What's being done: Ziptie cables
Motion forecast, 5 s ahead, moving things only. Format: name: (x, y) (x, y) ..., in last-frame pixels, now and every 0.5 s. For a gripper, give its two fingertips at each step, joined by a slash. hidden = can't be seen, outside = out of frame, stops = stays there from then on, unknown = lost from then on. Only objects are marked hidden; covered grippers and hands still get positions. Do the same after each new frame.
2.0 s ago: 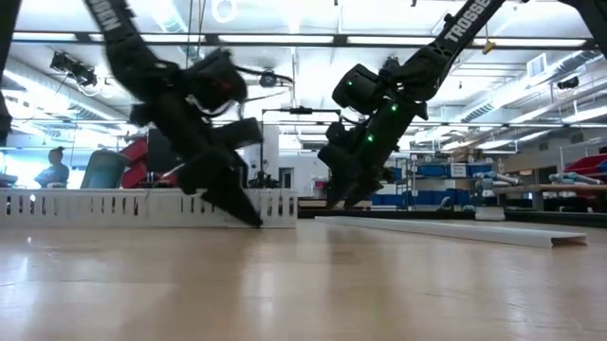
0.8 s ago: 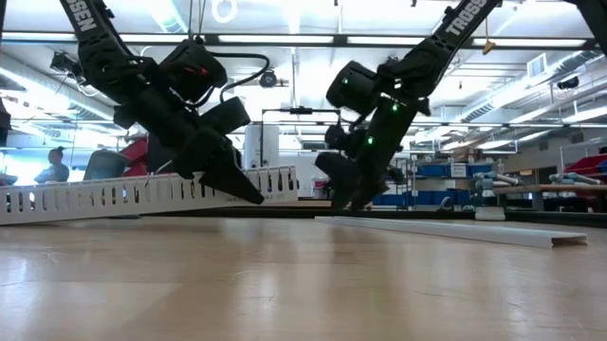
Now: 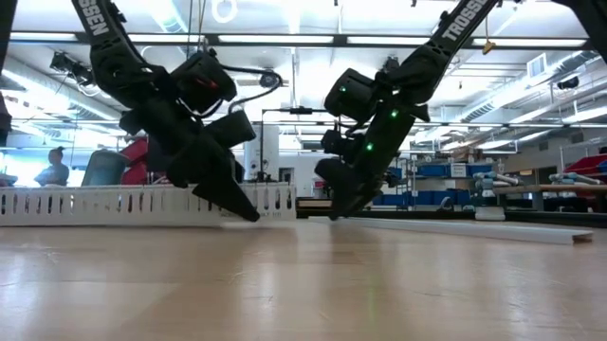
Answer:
robot's left gripper: (255, 219)/(250, 220) (257, 227)/(253, 229) (261, 225)/(257, 226) (262, 224)/(259, 225) (263, 224)/(260, 224) (261, 225)/(258, 226) (262, 224)/(260, 224) (262, 224)/(260, 224) (265, 222)/(263, 222) stops
robot's right gripper: (339, 223)/(349, 221) (335, 201)/(338, 200) (344, 206)/(353, 206) (344, 219)/(362, 213) (344, 230)/(358, 225) (348, 226)/(352, 223) (345, 225)/(349, 222) (340, 199)/(346, 195) (345, 218)/(354, 213) (335, 216)/(344, 214) (326, 210)/(335, 209)

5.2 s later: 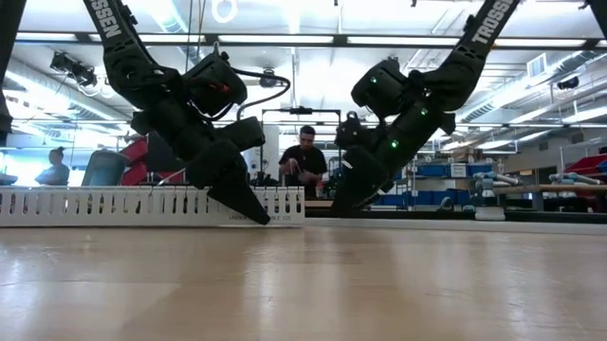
robot's right gripper: (330, 214)/(339, 214) (346, 229)/(353, 226) (348, 229)/(352, 227) (348, 229)/(352, 226) (346, 212)/(348, 210) (341, 206)/(343, 205) (339, 206)/(344, 204) (340, 209)/(346, 205) (338, 225)/(344, 221) stops

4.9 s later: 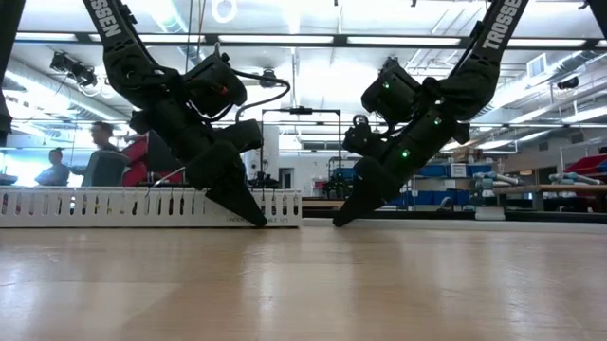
long white duct cover: (455, 225) (455, 225) (455, 225) (455, 225) (455, 225) (455, 225) (455, 224) (455, 216) (447, 205) stops
robot's right gripper: (341, 226)/(345, 223) (341, 225)/(343, 223) (339, 216)/(342, 214) (341, 228)/(346, 222) (343, 230)/(346, 227) (343, 230)/(346, 227) (338, 225)/(341, 222) (334, 205)/(338, 204) (331, 184)/(330, 187) (337, 190)/(333, 192) (337, 190)/(333, 192)

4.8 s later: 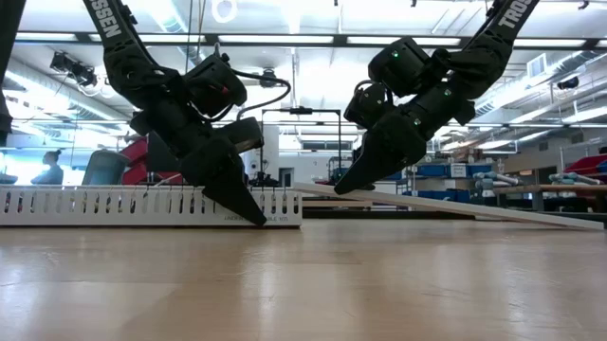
robot's left gripper: (263, 224)/(261, 222) (263, 223)/(261, 223) (263, 223)/(261, 223) (263, 223)/(262, 223) (263, 223)/(262, 223) (265, 221)/(265, 220) (277, 210)/(277, 206) (291, 197)/(291, 193) (290, 203)/(289, 202) (291, 209)/(290, 208) (292, 208)/(291, 208)
robot's right gripper: (337, 190)/(333, 192) (338, 190)/(334, 193) (339, 190)/(334, 194) (337, 192)/(334, 194) (334, 190)/(332, 190) (332, 188)/(330, 188) (332, 187)/(330, 188) (325, 176)/(322, 179) (326, 175)/(323, 179) (328, 178)/(326, 184) (333, 193)/(328, 196)

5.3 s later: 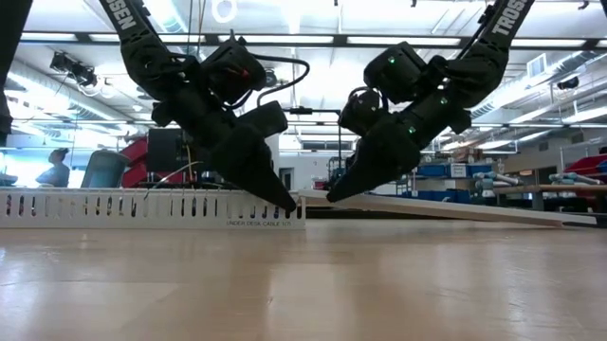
long white duct cover: (446, 209) (449, 208) (450, 208) (452, 200) (453, 199) (456, 202) (453, 206) stops
robot's right gripper: (329, 198)/(325, 200) (334, 207)/(331, 208) (334, 207)/(331, 208) (334, 185)/(331, 189) (337, 188)/(333, 192) (343, 198)/(340, 199) (339, 207)/(335, 207) (336, 208)/(331, 206) (335, 208)/(331, 205) stops

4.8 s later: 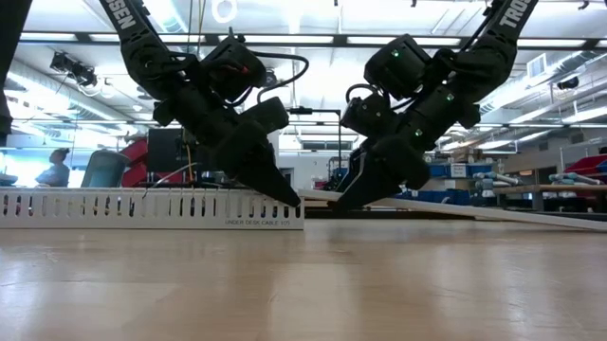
robot's left gripper: (295, 205)/(295, 204) (292, 207)/(292, 207) (287, 212)/(287, 213) (282, 214)/(285, 211) (282, 198)/(284, 195) (278, 203)/(283, 197) (277, 203)/(280, 200) (274, 205)/(275, 205) stops
robot's right gripper: (335, 210)/(330, 204) (328, 202)/(322, 195) (326, 197)/(321, 191) (317, 150)/(315, 151) (322, 138)/(322, 138) (319, 131)/(319, 131) (326, 143)/(326, 143) (327, 145)/(327, 145) (342, 168)/(342, 168) (347, 173)/(347, 173) (344, 168)/(344, 168)

